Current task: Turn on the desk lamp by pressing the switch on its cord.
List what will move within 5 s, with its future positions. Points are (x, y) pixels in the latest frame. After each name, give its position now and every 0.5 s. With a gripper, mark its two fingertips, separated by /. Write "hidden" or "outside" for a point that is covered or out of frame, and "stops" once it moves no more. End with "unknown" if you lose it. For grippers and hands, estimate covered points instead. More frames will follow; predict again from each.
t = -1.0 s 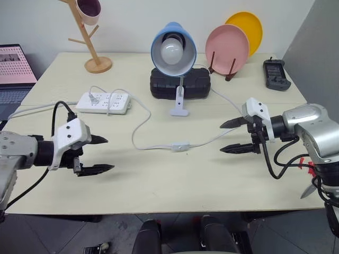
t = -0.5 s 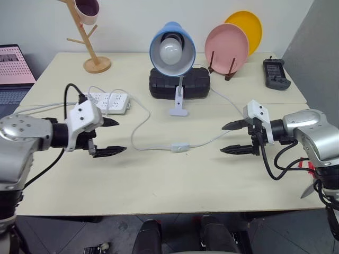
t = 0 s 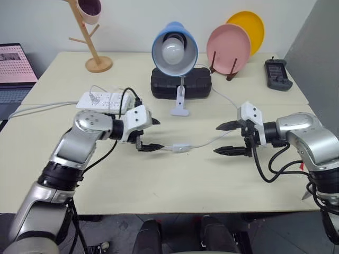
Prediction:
white inline cord switch: (181, 148) (182, 148) (183, 139) (184, 131) (189, 131) (198, 129) (198, 129) (199, 125) (192, 123) (181, 142) (184, 149)
left gripper: (160, 123)/(165, 147) (177, 133)/(180, 153) (177, 131)/(180, 144) (178, 128)/(179, 134) (182, 131)/(183, 133) (191, 130)/(192, 132) (190, 129)/(191, 131) (191, 128)/(192, 129) (185, 125)/(186, 127) (175, 139)/(176, 143) (155, 123)/(159, 137)
right gripper: (216, 129)/(213, 151) (217, 133)/(213, 155) (217, 136)/(213, 151) (217, 139)/(212, 148) (206, 142)/(205, 143) (192, 125)/(192, 126) (195, 127)/(194, 129) (195, 127)/(194, 129) (200, 144)/(199, 146) (214, 144)/(209, 161) (217, 134)/(212, 152)

